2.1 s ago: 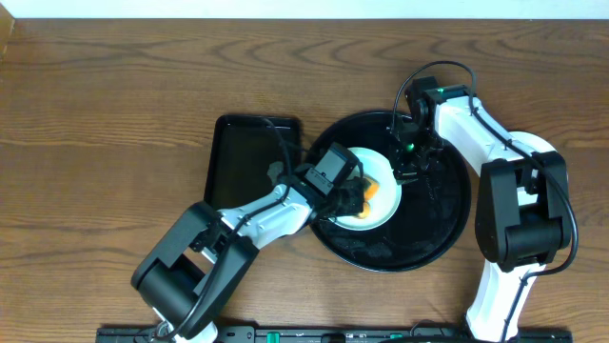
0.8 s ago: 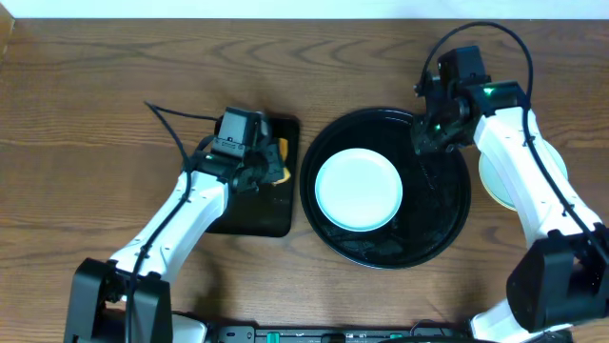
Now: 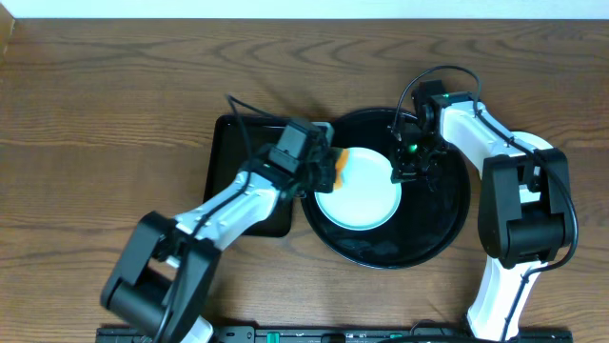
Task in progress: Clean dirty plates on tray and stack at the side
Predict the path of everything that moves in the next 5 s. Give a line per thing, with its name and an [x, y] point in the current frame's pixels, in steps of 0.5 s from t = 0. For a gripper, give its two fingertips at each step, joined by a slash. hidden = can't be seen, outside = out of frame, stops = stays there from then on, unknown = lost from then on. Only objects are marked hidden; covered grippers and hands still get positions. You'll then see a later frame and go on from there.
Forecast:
yellow and green sponge: [335, 169] [330, 164] [296, 150] [272, 149] [250, 149] hidden hidden hidden hidden hidden hidden
pale green plate: [358, 189] [355, 185] [361, 180] [374, 185] [388, 192] [391, 202] [388, 201] [383, 186] [385, 197] [385, 200] [392, 153]
robot's left gripper: [332, 170]/[334, 170] [318, 164]/[320, 164] [290, 152]/[291, 152] [242, 154]/[243, 154] [239, 156]/[241, 155] stops
robot's right gripper: [394, 180]/[394, 180] [393, 181]/[393, 181] [399, 175]/[399, 175] [433, 138]/[433, 138] [432, 159]/[432, 159] [428, 166]/[428, 166] [429, 181]/[429, 181] [430, 185]/[430, 185] [420, 161]/[420, 161] [429, 187]/[429, 187] [433, 139]/[433, 139]

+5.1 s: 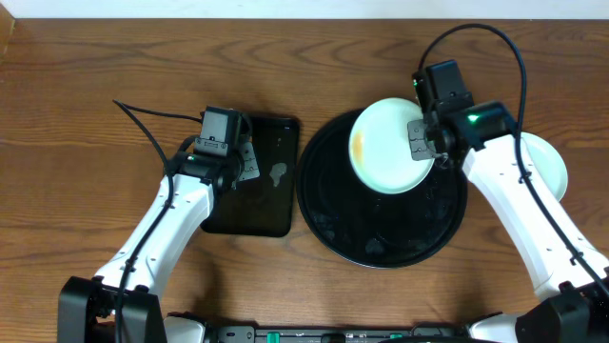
pale green plate: [393, 146] [399, 131] [398, 126] [427, 130] [475, 139] [516, 151] [523, 166] [523, 171] stops
robot's left gripper: [238, 160]/[240, 160] [238, 160]/[240, 160] [238, 160]/[240, 160] [238, 160]/[240, 160] [239, 160]/[241, 160] [253, 163]/[255, 163] [246, 164]/[266, 169] [231, 157]/[261, 159] [208, 206]/[244, 203] [186, 211]/[231, 209] [180, 211]/[227, 210]
robot's right gripper: [437, 134]/[437, 134] [420, 114]/[420, 114] [418, 109]/[418, 109] [423, 108]/[423, 108] [504, 132]/[504, 132] [571, 169]/[571, 169] [562, 162]/[573, 171] [483, 150]/[504, 160] [439, 181]/[484, 188] [440, 190]/[491, 188] [454, 194]/[511, 192]

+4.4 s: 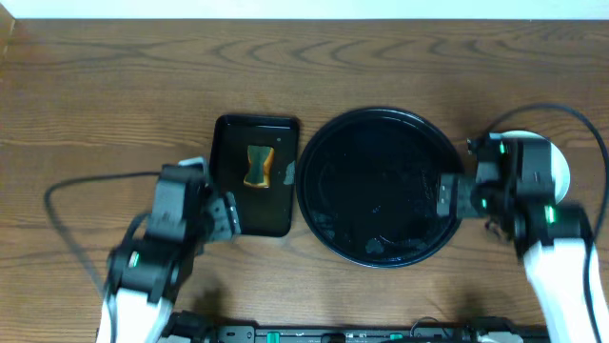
robot's left gripper: [191, 208]/[233, 205] [180, 211]/[227, 210] [180, 211]/[227, 210] [180, 211]/[227, 210] [180, 212]/[227, 210] [180, 212]/[227, 210] [180, 212]/[227, 210] [180, 212]/[227, 210] [162, 217]/[208, 209] [165, 198]/[208, 192] [167, 196]/[212, 194]
robot's right gripper: [435, 188]/[485, 187] [454, 194]/[511, 192] [459, 214]/[516, 213] [459, 201]/[518, 195] [452, 190]/[512, 183] [445, 196]/[499, 193] stops

